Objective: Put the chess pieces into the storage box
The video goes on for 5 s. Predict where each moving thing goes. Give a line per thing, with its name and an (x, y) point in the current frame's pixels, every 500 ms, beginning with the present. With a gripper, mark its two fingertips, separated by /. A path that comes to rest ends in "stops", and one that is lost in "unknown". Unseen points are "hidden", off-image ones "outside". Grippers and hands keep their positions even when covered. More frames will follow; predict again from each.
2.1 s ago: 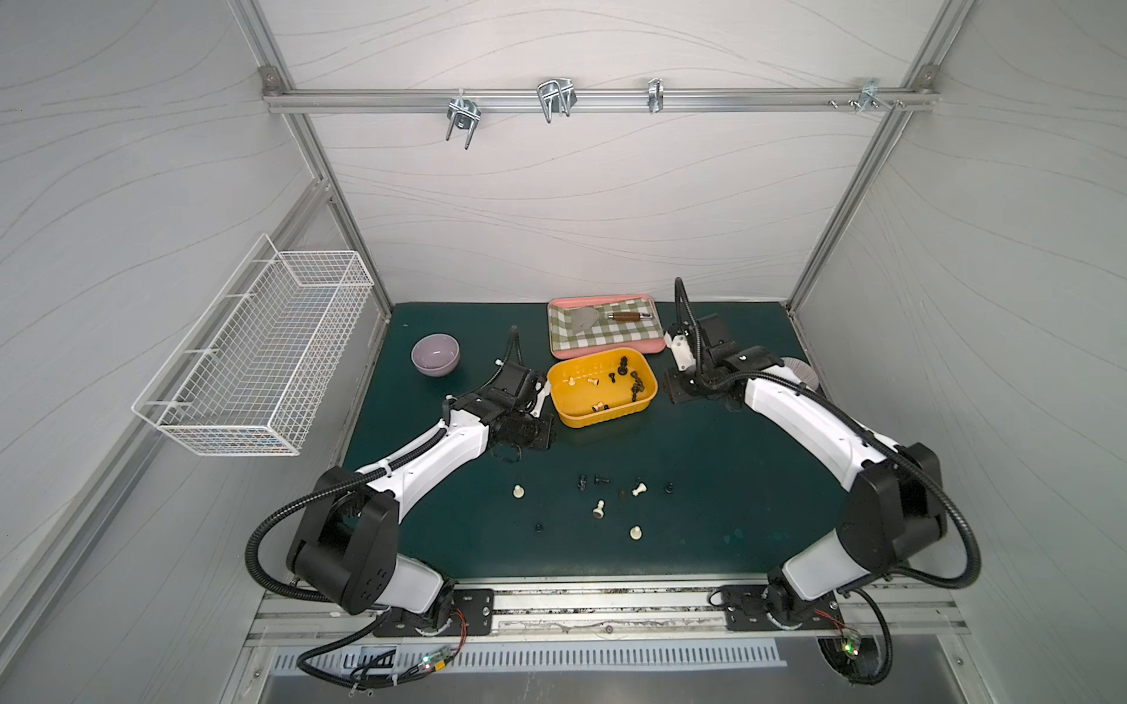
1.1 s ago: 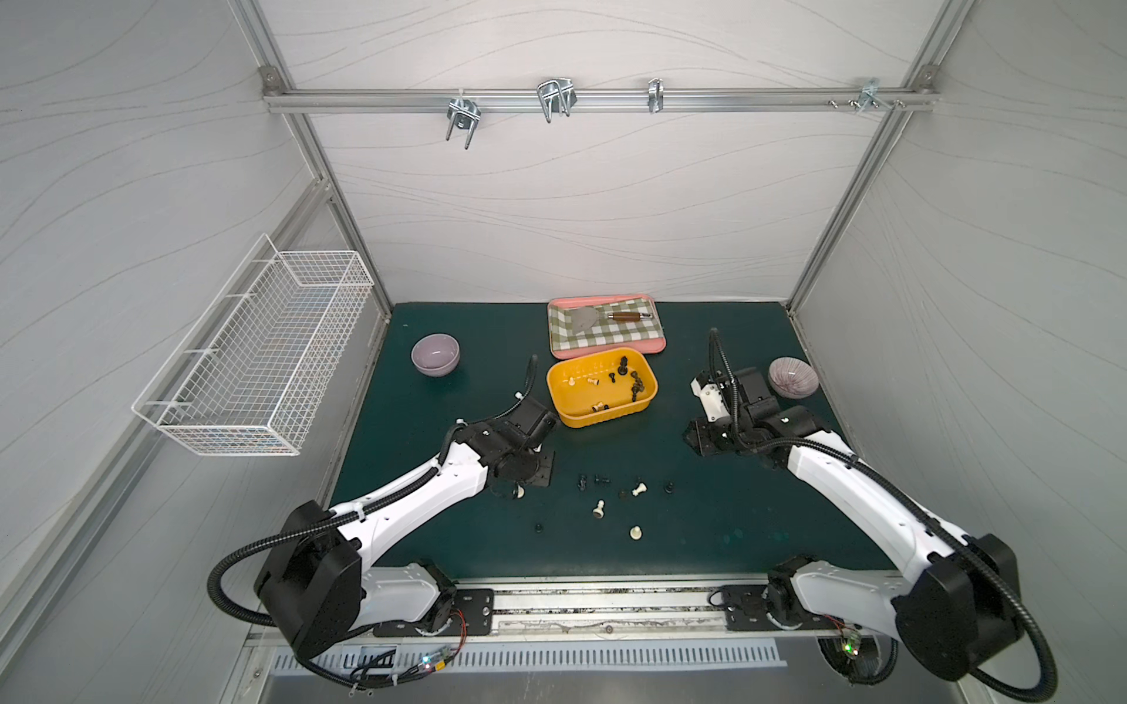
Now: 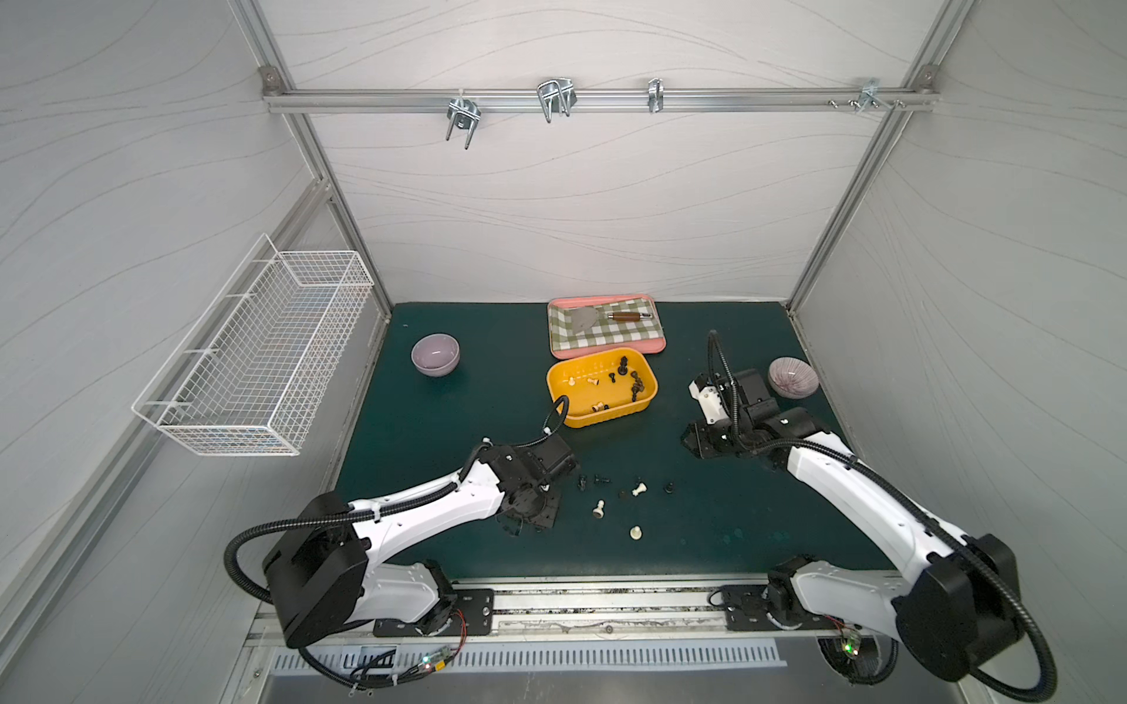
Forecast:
left gripper: (505, 530)/(521, 535) (510, 535)/(525, 538) (516, 537)/(527, 540) (521, 532)/(529, 536) (543, 498)/(550, 501) (562, 456)/(570, 459) (565, 413)/(571, 415) (563, 385)/(570, 387) stops

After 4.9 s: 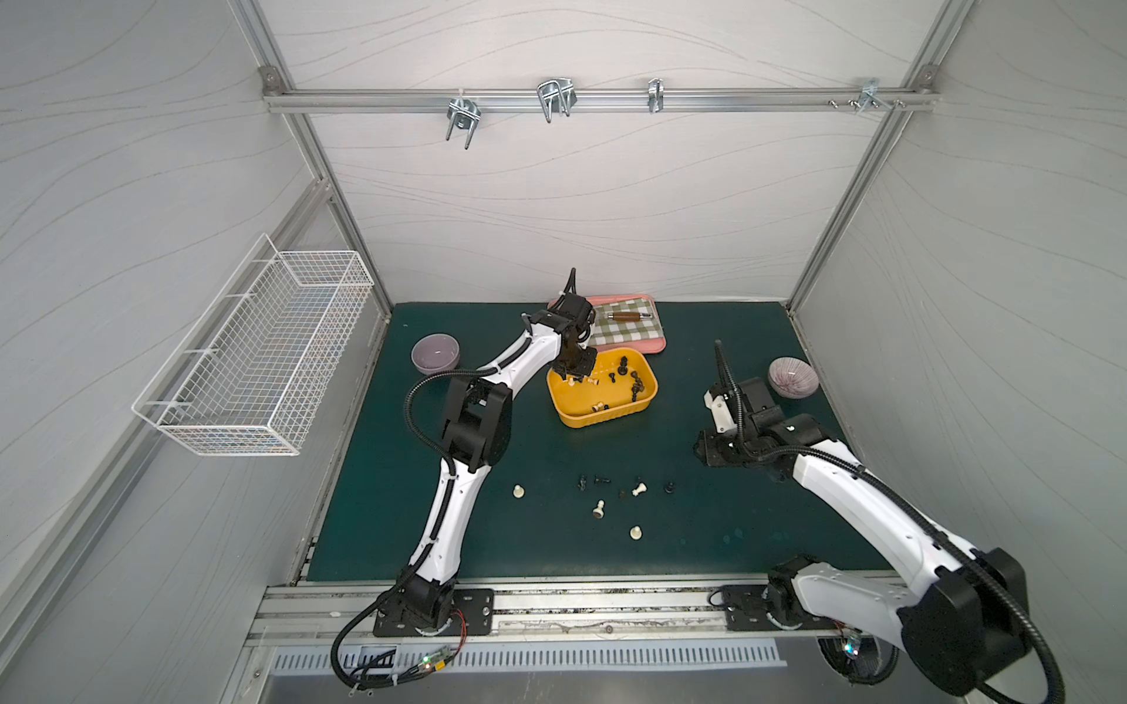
left gripper: (562, 378)/(576, 382) (562, 378)/(576, 382) (559, 380)/(573, 383) (546, 391)/(561, 395) (541, 419)/(555, 422) (535, 447)/(549, 450) (531, 457)/(545, 460) (530, 458)/(544, 461) stops
right gripper: (706, 465)/(697, 452) (706, 465)/(697, 452) (705, 466)/(697, 453) (700, 472)/(692, 460) (688, 481)/(681, 470) (677, 491)/(670, 480) (673, 494)/(666, 484) (670, 492)/(666, 485) (667, 487)/(664, 481) (659, 470)/(656, 465) (627, 410)/(623, 405)

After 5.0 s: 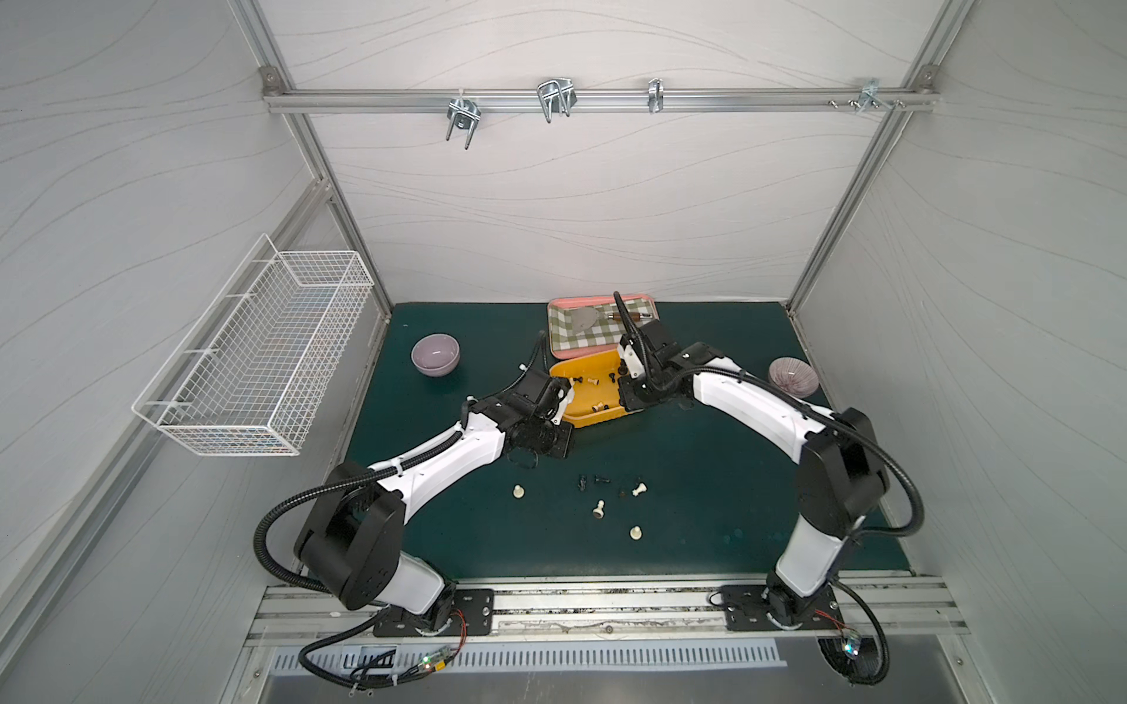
left gripper: (523, 463)/(537, 466) (520, 466)/(534, 469) (518, 468)/(532, 472) (516, 470)/(530, 473) (514, 472)/(528, 475) (513, 472)/(528, 476) (509, 475)/(523, 478) (500, 480)/(514, 483) (493, 486)/(508, 490) stops
right gripper: (627, 410)/(623, 405) (615, 392)/(611, 387) (602, 373)/(599, 370) (606, 373)/(600, 368) (608, 373)/(599, 368) (607, 372)/(598, 366) (611, 368)/(602, 361) (632, 378)/(623, 370) (663, 414)/(655, 404) (683, 444)/(675, 433) (699, 468)/(690, 456)

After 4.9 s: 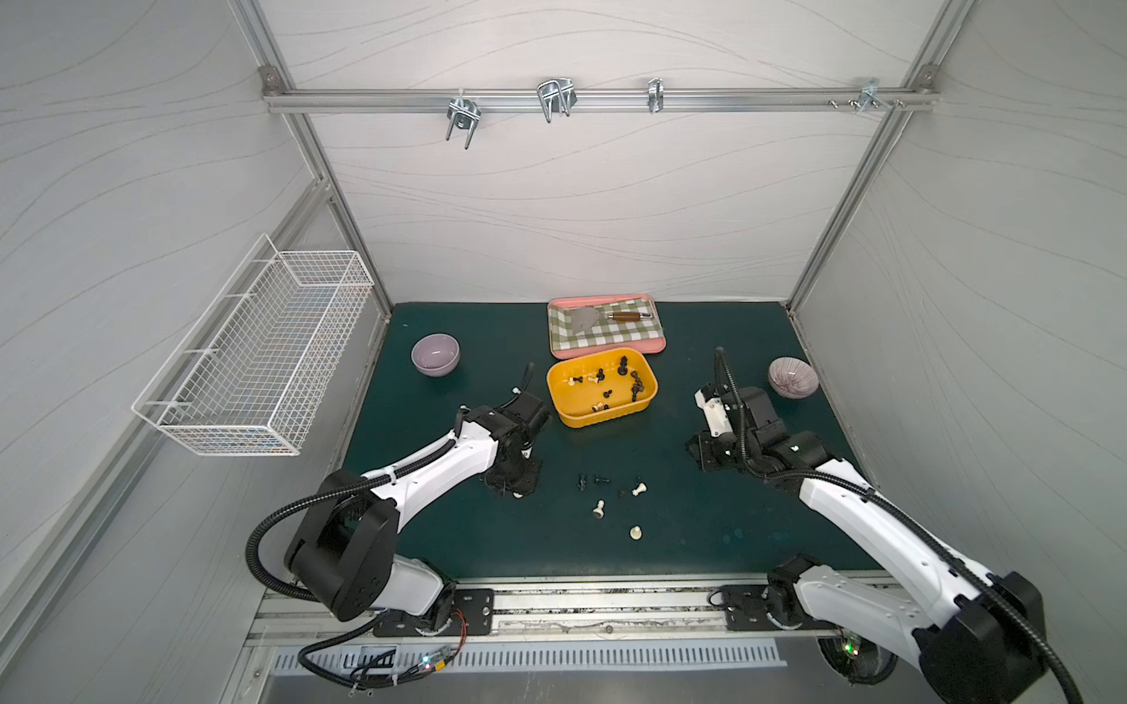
left gripper: (497, 491)/(512, 495) (501, 492)/(514, 495) (506, 493)/(516, 496) (522, 465)/(530, 469) (540, 431)/(548, 434) (555, 403)/(562, 407) (556, 404)/(564, 408) (556, 405)/(566, 408) (553, 405)/(567, 408) (543, 408)/(557, 412) (522, 424)/(536, 428)
right gripper: (699, 468)/(690, 456) (699, 468)/(690, 456) (699, 468)/(690, 456) (701, 472)/(692, 460) (704, 477)/(695, 464) (706, 481)/(697, 468) (705, 482)/(696, 469) (705, 483)/(696, 470) (704, 486)/(695, 473) (689, 492)/(680, 480) (660, 491)/(651, 480)

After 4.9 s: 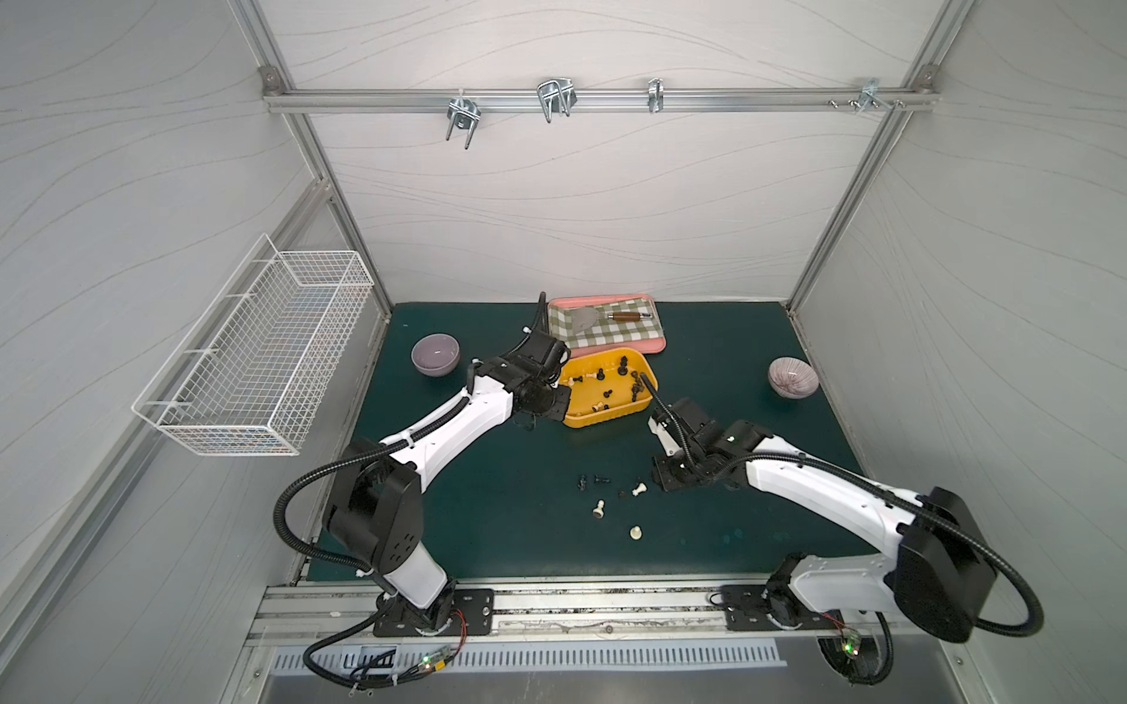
left gripper: (523, 422)/(537, 426) (516, 431)/(530, 435) (516, 431)/(530, 435) (516, 431)/(530, 435) (514, 431)/(528, 435) (511, 436)/(525, 440) (506, 445)/(520, 448) (502, 454)/(516, 456) (498, 461)/(512, 463) stops
right gripper: (664, 491)/(655, 480) (645, 489)/(636, 479) (639, 488)/(632, 479) (637, 486)/(632, 480) (636, 479)/(630, 473) (636, 421)/(630, 415) (627, 393)/(622, 389) (620, 377)/(614, 373) stops

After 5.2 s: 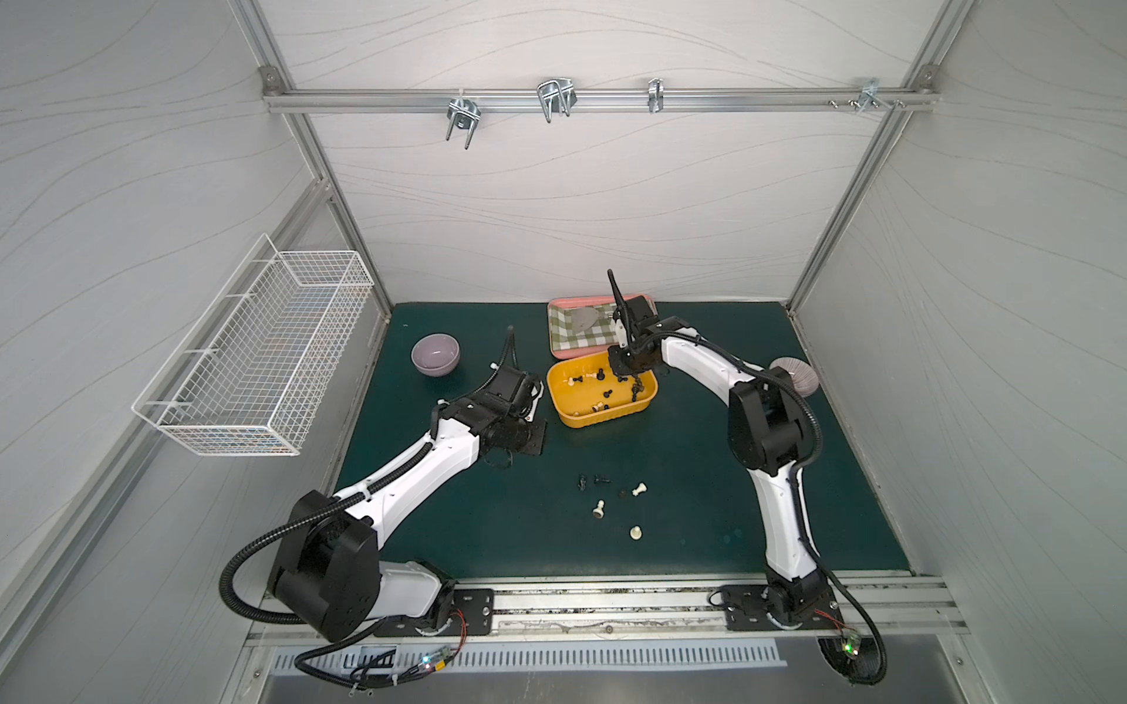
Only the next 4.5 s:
left gripper: (498, 463)/(512, 465) (504, 468)/(518, 473) (519, 480)/(532, 488) (536, 483)/(548, 490) (546, 483)/(559, 490) (552, 482)/(564, 489) (557, 484)/(567, 489) (559, 481)/(568, 486) (561, 478)/(568, 482) (562, 466)/(569, 470)
right gripper: (620, 375)/(611, 370) (639, 368)/(630, 359) (680, 422)/(671, 410) (695, 445)/(686, 433) (698, 455)/(689, 443) stops

